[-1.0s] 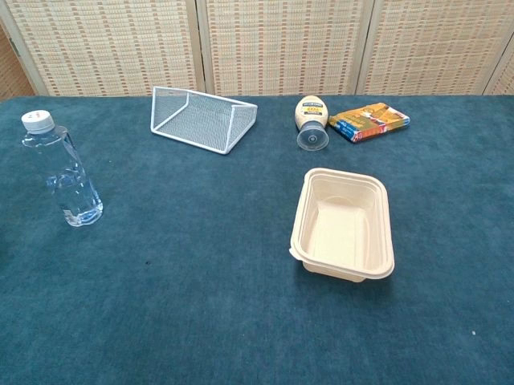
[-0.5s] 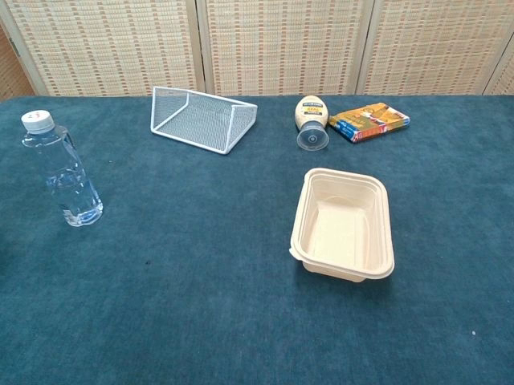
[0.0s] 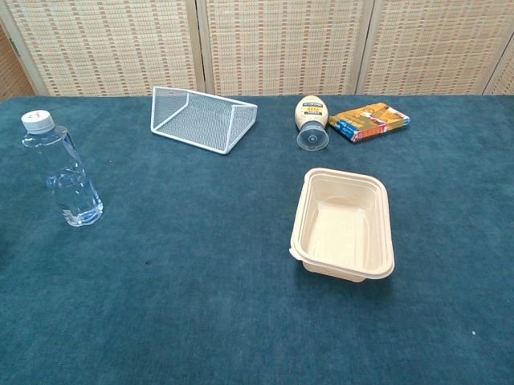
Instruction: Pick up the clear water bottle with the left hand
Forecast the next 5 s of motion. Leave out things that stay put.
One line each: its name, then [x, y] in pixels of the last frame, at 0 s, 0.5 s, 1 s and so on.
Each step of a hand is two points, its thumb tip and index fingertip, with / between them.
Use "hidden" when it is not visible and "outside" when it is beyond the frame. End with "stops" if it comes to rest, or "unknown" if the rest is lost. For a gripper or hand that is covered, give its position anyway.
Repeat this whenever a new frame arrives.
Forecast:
clear water bottle with white cap: [63, 172] [63, 172] [70, 170] [71, 169] [65, 156] [49, 109] [60, 82] [48, 85] [35, 112] [53, 85] [42, 51]
left robot hand: outside [1, 206]/[16, 141] [60, 193]/[62, 148] [77, 181]/[71, 144] [75, 155]/[68, 126] [63, 119]/[53, 67] [67, 83]/[57, 43] [53, 78]/[46, 46] [47, 115]/[39, 71] [56, 75]/[48, 50] [40, 33]/[34, 17]

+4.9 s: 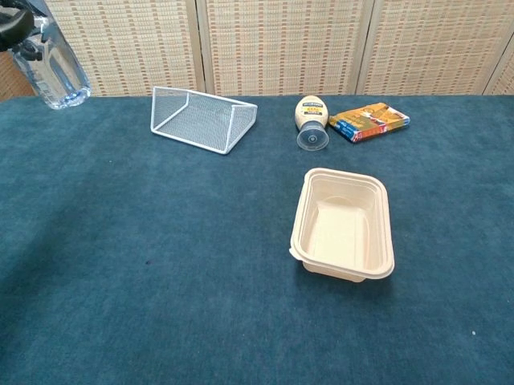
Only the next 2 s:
clear water bottle with white cap: [36, 38] [65, 103] [47, 61] [71, 134] [85, 158]
left robot hand: [31, 16]/[26, 2] [76, 103]/[66, 77] [55, 59]/[45, 34] [81, 135]/[71, 102] [89, 165]/[79, 113]

